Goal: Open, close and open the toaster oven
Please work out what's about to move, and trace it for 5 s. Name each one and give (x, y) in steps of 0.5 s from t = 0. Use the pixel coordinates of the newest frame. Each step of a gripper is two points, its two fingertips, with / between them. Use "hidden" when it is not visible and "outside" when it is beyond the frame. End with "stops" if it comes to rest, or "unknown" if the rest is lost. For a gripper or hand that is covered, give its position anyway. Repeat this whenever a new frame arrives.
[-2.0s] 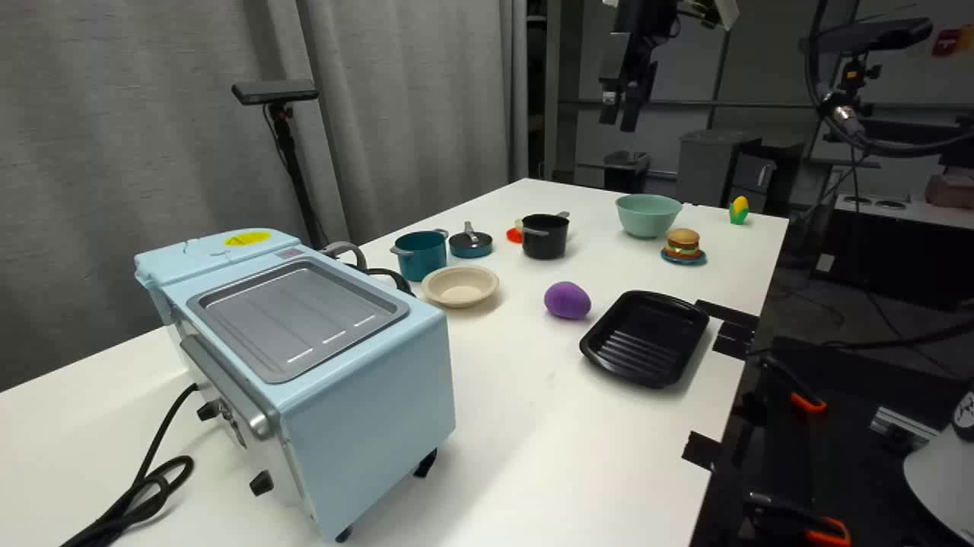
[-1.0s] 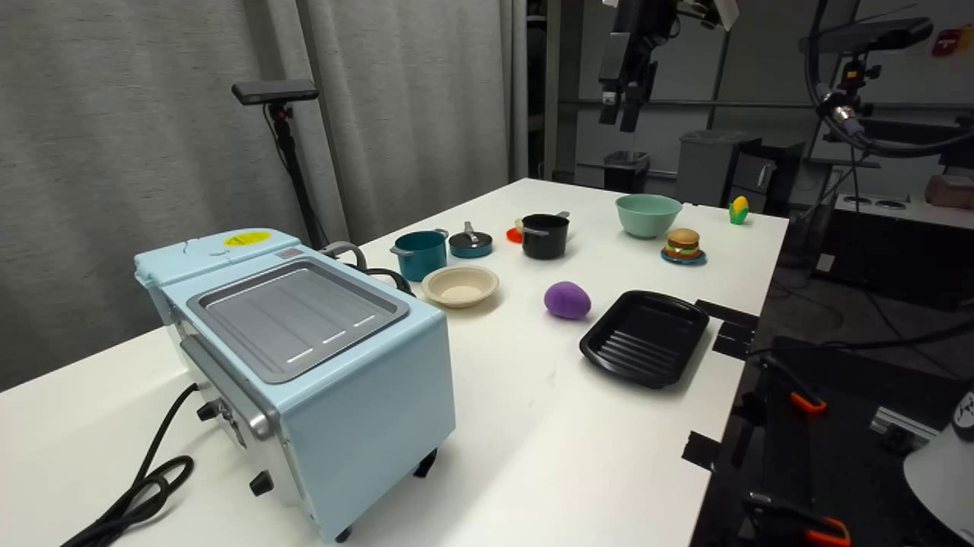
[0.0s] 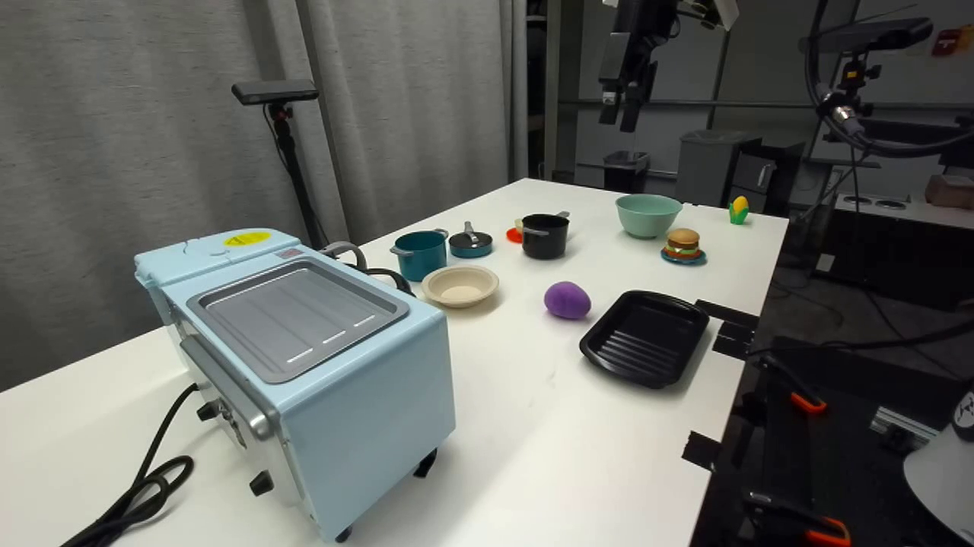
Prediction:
gripper: (627, 131)/(609, 125) (627, 131)/(609, 125) (613, 149)/(596, 147) (569, 202)/(555, 211) (526, 227)/(513, 242) (465, 206)/(453, 227) (455, 201)/(442, 223) (453, 208)/(440, 230) (429, 227)/(415, 251) (410, 239)/(394, 264) (407, 257)/(392, 285)

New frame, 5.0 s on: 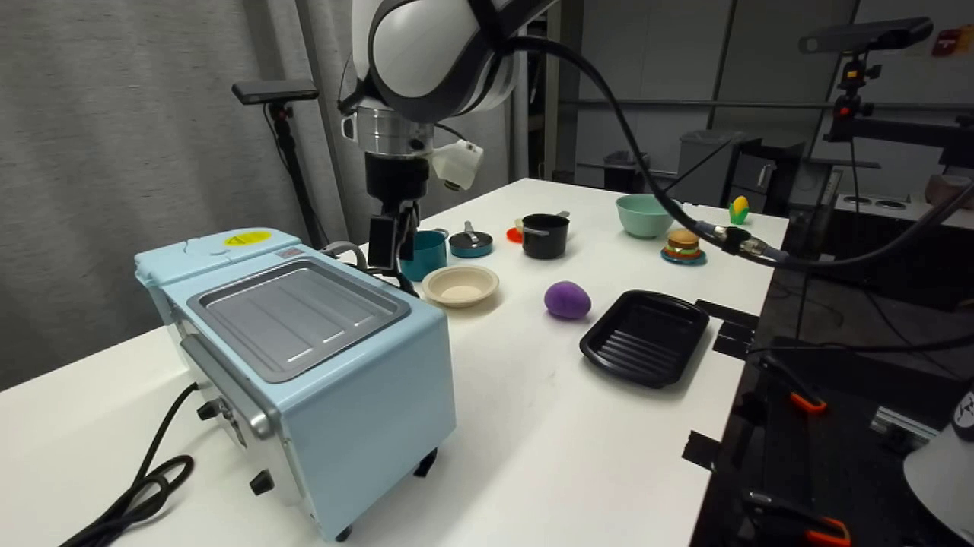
toaster oven glass door: (402, 321) (406, 321) (408, 321) (414, 321) (421, 322) (427, 327) (432, 333) (436, 343) stops
gripper: (407, 257)/(392, 285) (412, 262)/(400, 292) (414, 258)/(401, 288) (425, 258)/(412, 288) (436, 258)/(425, 289) (450, 257)/(445, 290) (462, 267)/(465, 302) (465, 277)/(472, 314) (465, 290)/(478, 327) (463, 289)/(478, 327) (455, 287)/(473, 324)

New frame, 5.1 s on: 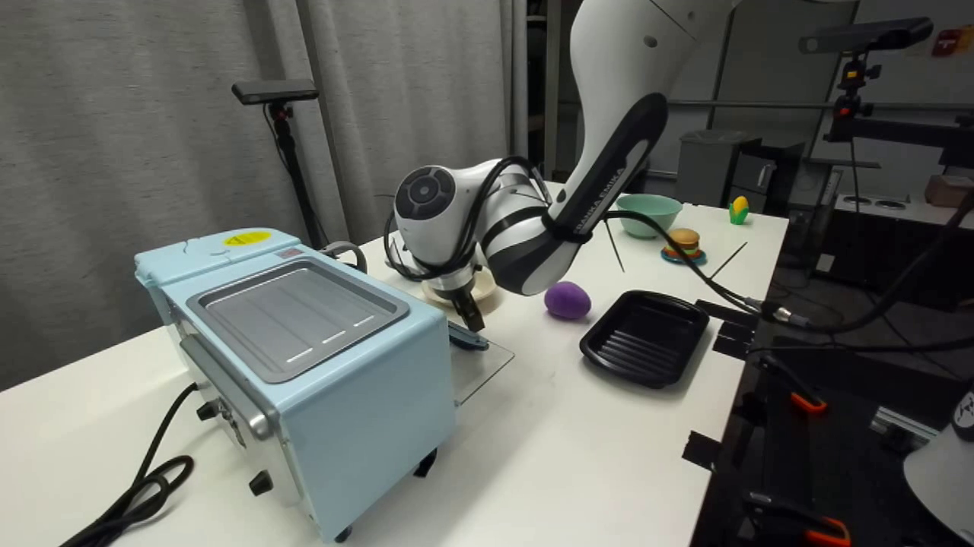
gripper: (450, 285)/(470, 323) (436, 275)/(461, 310) (428, 251)/(454, 286) (419, 247)/(436, 285) (421, 249)/(430, 288) (424, 250)/(431, 289) (426, 251)/(431, 290) (426, 251)/(432, 291) (428, 253)/(433, 292) (432, 252)/(437, 290) (442, 238)/(450, 272)

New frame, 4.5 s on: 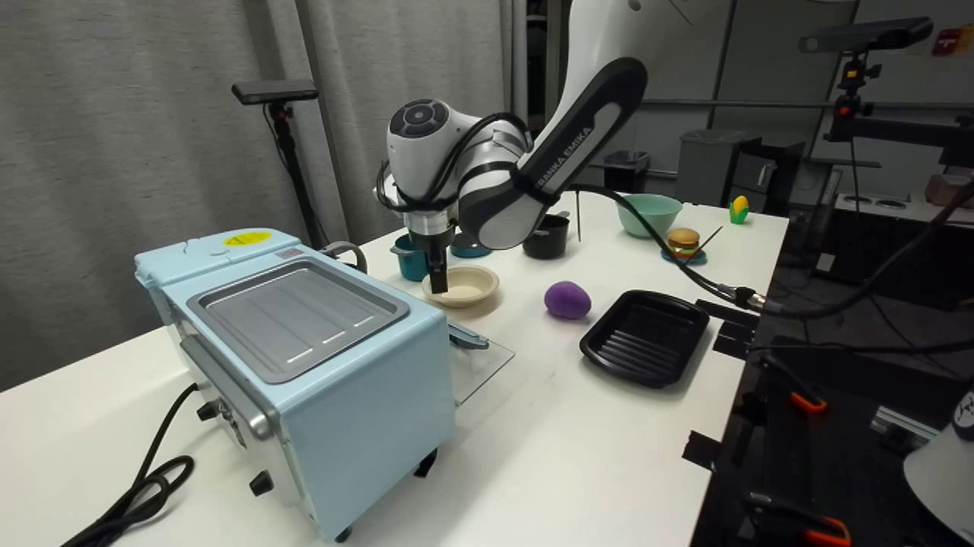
toaster oven glass door: (438, 349) (438, 349) (438, 349) (438, 349) (438, 349) (438, 349) (438, 349) (438, 349) (438, 346) (435, 341) (431, 328)
gripper: (433, 250)/(438, 288) (442, 238)/(450, 273) (442, 240)/(449, 275) (425, 268)/(432, 306) (431, 271)/(435, 310) (443, 265)/(449, 302) (439, 270)/(445, 308) (431, 270)/(435, 308) (423, 262)/(423, 301) (422, 255)/(421, 295) (411, 237)/(408, 276)

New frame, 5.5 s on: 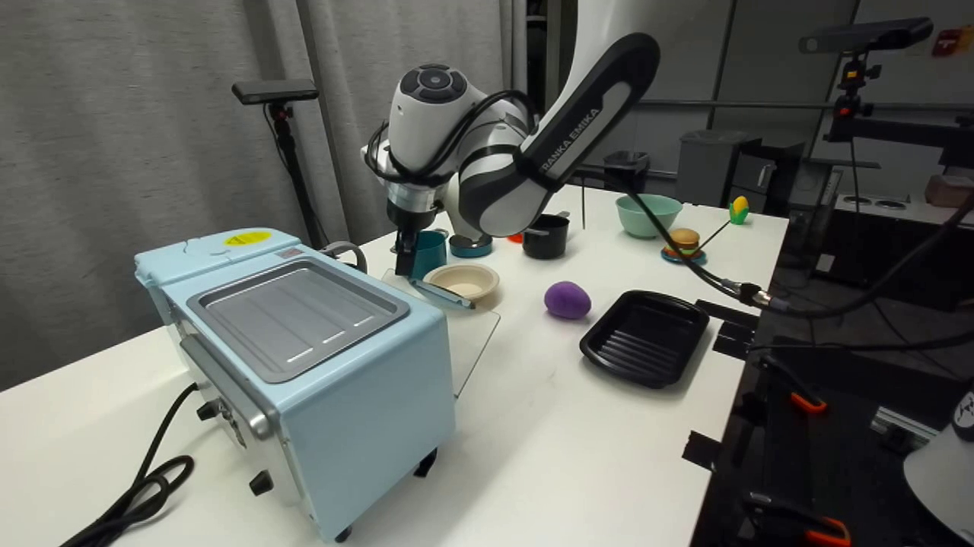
toaster oven glass door: (429, 325) (425, 323) (402, 321) stops
gripper: (405, 231)/(401, 271) (396, 224)/(393, 266) (379, 215)/(379, 259) (377, 217)/(378, 262) (389, 204)/(396, 249) (387, 197)/(404, 242) (381, 170)/(399, 216) (382, 180)/(400, 225) (382, 212)/(391, 259) (375, 210)/(377, 257) (384, 218)/(384, 263)

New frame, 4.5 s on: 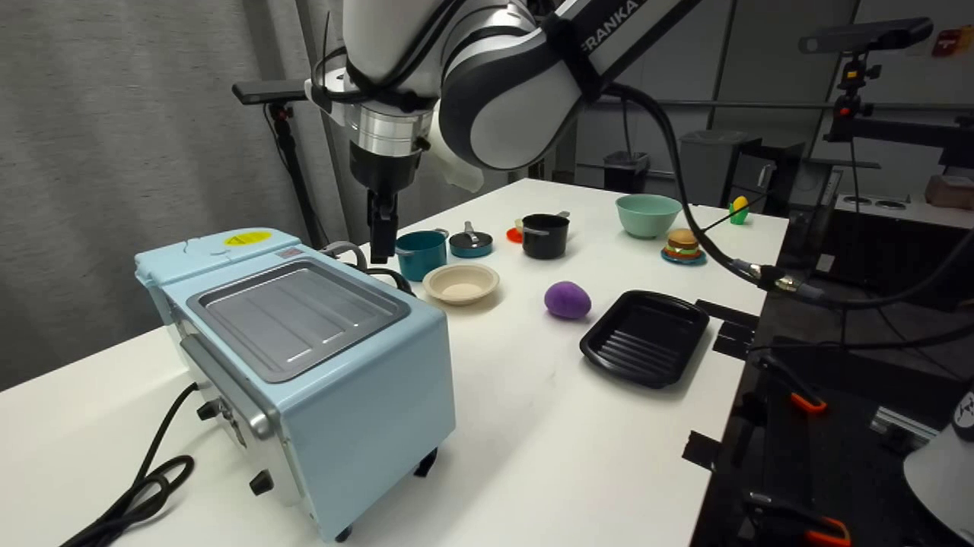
gripper: (375, 210)/(378, 257) (384, 217)/(383, 262) (381, 220)/(376, 263) (380, 247)/(374, 291) (382, 247)/(374, 290) (403, 240)/(395, 281) (414, 242)/(407, 282) (421, 242)/(415, 282) (433, 239)/(430, 279) (436, 236)/(435, 277) (426, 251)/(425, 293)

